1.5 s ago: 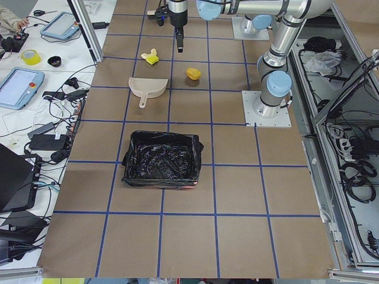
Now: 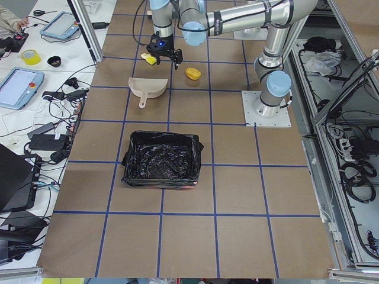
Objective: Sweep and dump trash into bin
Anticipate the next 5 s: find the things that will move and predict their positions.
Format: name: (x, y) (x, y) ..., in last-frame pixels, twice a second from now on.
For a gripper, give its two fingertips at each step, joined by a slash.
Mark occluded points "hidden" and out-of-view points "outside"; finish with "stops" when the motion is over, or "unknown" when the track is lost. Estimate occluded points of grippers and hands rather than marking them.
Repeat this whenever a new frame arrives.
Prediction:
beige dustpan: (147, 89) (147, 89) (147, 89) (147, 89) (147, 89) (147, 89) (150, 87) (152, 84) (151, 82) (149, 83) (148, 83)
beige hand brush: (162, 11) (162, 11) (162, 11) (162, 11) (162, 11) (162, 12) (161, 14) (159, 15) (159, 19) (161, 27) (161, 38)
robot's left gripper: (176, 69)/(159, 65) (159, 84)/(142, 81) (155, 92)/(139, 91) (152, 97)/(135, 95) (150, 99)/(134, 98) (149, 104)/(137, 103) (144, 99)/(138, 98) (144, 94)/(139, 93) (143, 93)/(138, 92) (141, 95)/(135, 94) (141, 96)/(135, 95)
robot's right gripper: outside (183, 8)/(180, 2) (183, 10)/(181, 4) (183, 10)/(181, 5) (182, 10)/(180, 6) (181, 8)/(181, 6) (179, 3)/(178, 1) (180, 9)/(179, 6) (180, 17)/(180, 13) (180, 29)/(181, 26) (179, 38)/(180, 36)

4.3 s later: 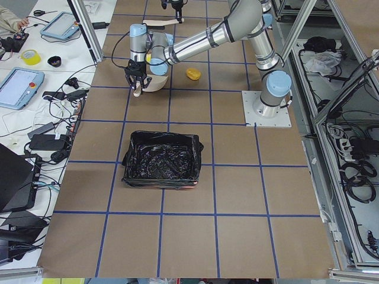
beige hand brush: (160, 24) (161, 34) hidden hidden hidden hidden hidden (143, 59) hidden hidden hidden
yellow sponge: (152, 60) (152, 60) (152, 60) (152, 60) (152, 60) (153, 65) (153, 71) stops
curved croissant: (150, 54) (150, 54) (150, 54) (150, 54) (150, 54) hidden hidden hidden hidden hidden (152, 69)
robot's left gripper: (141, 94)/(136, 93) (141, 96)/(135, 95) (141, 97)/(135, 96) (141, 97)/(135, 96) (141, 96)/(135, 96) (141, 96)/(135, 95) (141, 95)/(136, 94) (142, 95)/(136, 94) (142, 94)/(137, 93) (147, 97)/(142, 97) (150, 96)/(144, 96)
robot's right gripper: (181, 24)/(181, 21) (180, 35)/(180, 33) (177, 42)/(179, 40) (177, 45)/(178, 44) (176, 50)/(177, 48) (173, 58)/(173, 56) (169, 61)/(170, 60) (163, 57)/(165, 56) (168, 52)/(168, 49) (171, 51)/(171, 48) (176, 50)/(176, 47)

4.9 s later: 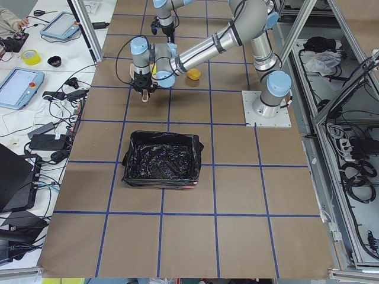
beige dustpan: (148, 81) (153, 84) (159, 86) (165, 89) (172, 91) (179, 89) (182, 89) (184, 90) (183, 90) (179, 85) (175, 79)
beige hand brush: hidden hidden (177, 46) hidden hidden hidden hidden (193, 69) (187, 74) (184, 64) (181, 45)
yellow sponge: (153, 72) (156, 77) (159, 81) hidden hidden (181, 89) (182, 89) (184, 90) (183, 90) hidden hidden
curved croissant: (152, 68) (154, 72) (157, 76) hidden hidden hidden hidden hidden hidden hidden hidden
robot's left gripper: (149, 97)/(143, 96) (153, 96)/(148, 96) (160, 105)/(154, 105) (165, 108)/(159, 107) (173, 109)/(167, 108) (181, 105)/(176, 104) (185, 105)/(179, 104) (185, 105)/(180, 105) (184, 105)/(179, 104) (184, 104)/(178, 104) (185, 99)/(179, 99)
robot's right gripper: (174, 50)/(174, 47) (184, 48)/(184, 44) (200, 48)/(201, 44) (212, 56)/(213, 53) (220, 62)/(221, 59) (221, 69)/(222, 66) (219, 74)/(221, 71) (215, 78)/(216, 74) (213, 77)/(213, 74) (213, 69)/(213, 65) (208, 47)/(210, 43)

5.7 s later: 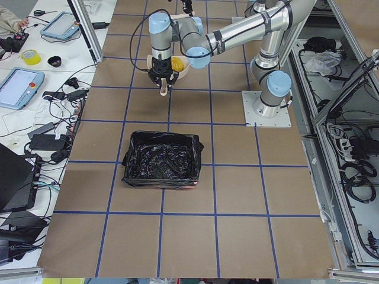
beige dustpan: (168, 69) (176, 96) (179, 119) (173, 135) (167, 150) (158, 142) (149, 135) (141, 129) (137, 127) (133, 124) (139, 118)
beige hand brush: (176, 18) (165, 12) (158, 9) (160, 9) stops
yellow sponge: hidden hidden (174, 121) (167, 137) (160, 152) (157, 151) (154, 150) (153, 151) (156, 158) (160, 164) (155, 169)
curved croissant: hidden hidden hidden hidden (163, 142) hidden hidden hidden hidden (175, 163) (175, 163)
orange-yellow bread roll: (176, 64) (183, 93) (185, 118) (179, 136) (174, 152) (169, 151) (164, 149) (164, 151) (177, 159) (188, 167) (188, 167)
robot's left gripper: (166, 92)/(160, 92) (168, 121)/(161, 120) (167, 149)/(159, 146) (155, 168)/(148, 165) (134, 174)/(128, 169) (117, 158)/(113, 152) (111, 149)/(108, 141) (105, 143)/(103, 134) (97, 131)/(97, 122) (98, 125)/(99, 116) (105, 131)/(103, 122)
robot's right gripper: (190, 14)/(190, 11) (179, 7)/(179, 4) (178, 7)/(178, 5) (180, 9)/(179, 7) (179, 9)/(179, 7) (179, 10)/(179, 8) (179, 10)/(178, 8) (177, 11)/(177, 5) outside outside outside

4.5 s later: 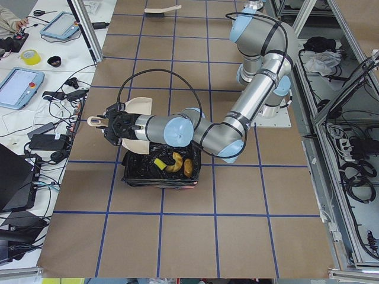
beige dustpan: (133, 125) (139, 118) (145, 109) (150, 95) (151, 88) (149, 88) (146, 91) stops
yellow sponge: (160, 164) (156, 168) (153, 172) stops
robot's left gripper: (98, 125)/(99, 116) (104, 131)/(102, 122) (114, 117)/(110, 110) (133, 107)/(127, 103) (144, 104)/(138, 103) (146, 105)/(140, 105) (143, 108)/(137, 107) (141, 106)/(136, 106) (141, 107)/(135, 106) (145, 103)/(132, 101) (143, 89)/(130, 82)

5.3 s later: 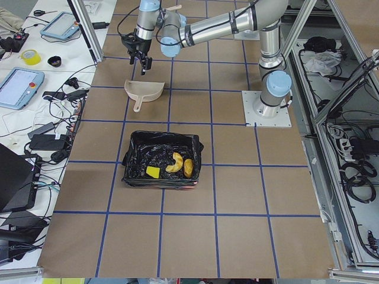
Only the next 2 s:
robot's left gripper: (142, 75)/(132, 65) (150, 55)/(146, 43) (170, 47)/(169, 35) (179, 44)/(180, 33) (175, 46)/(178, 35)

